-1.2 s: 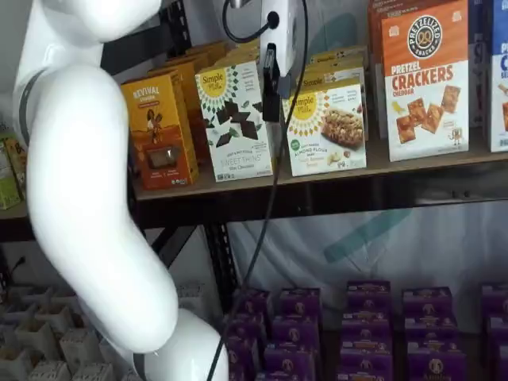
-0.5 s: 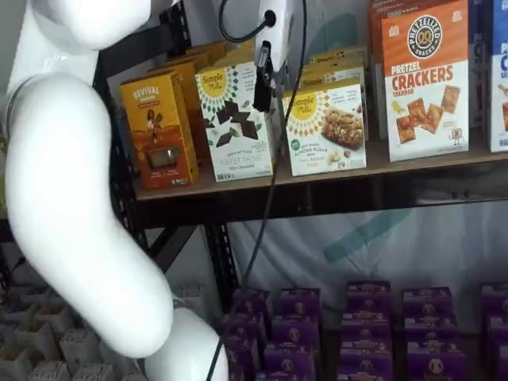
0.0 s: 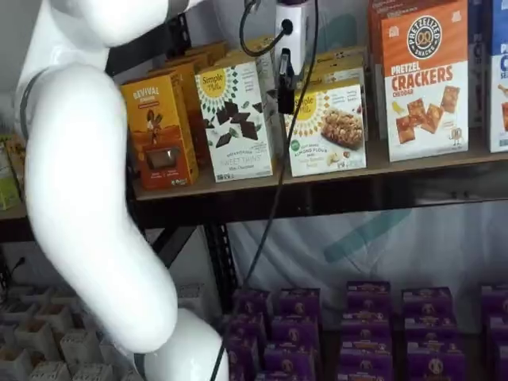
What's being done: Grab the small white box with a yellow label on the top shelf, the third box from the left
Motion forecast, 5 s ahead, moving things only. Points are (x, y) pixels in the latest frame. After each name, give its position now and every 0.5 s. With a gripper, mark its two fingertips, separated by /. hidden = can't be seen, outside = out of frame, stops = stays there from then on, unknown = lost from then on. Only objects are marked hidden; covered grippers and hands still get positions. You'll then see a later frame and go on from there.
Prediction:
small white box with yellow label: (325, 128) (325, 128) (325, 128) (325, 128) (325, 128) (324, 128) (324, 128) (323, 128) (320, 128) (312, 129) (300, 135)
gripper: (284, 110)/(294, 79) (297, 115)/(305, 89) (302, 119)/(309, 97) (305, 122)/(312, 103) (306, 122)/(312, 105) (307, 122)/(311, 108) (307, 122)/(311, 110) (308, 122)/(311, 112) (306, 121)/(309, 113) (297, 120)/(300, 112) (283, 125)/(287, 117)

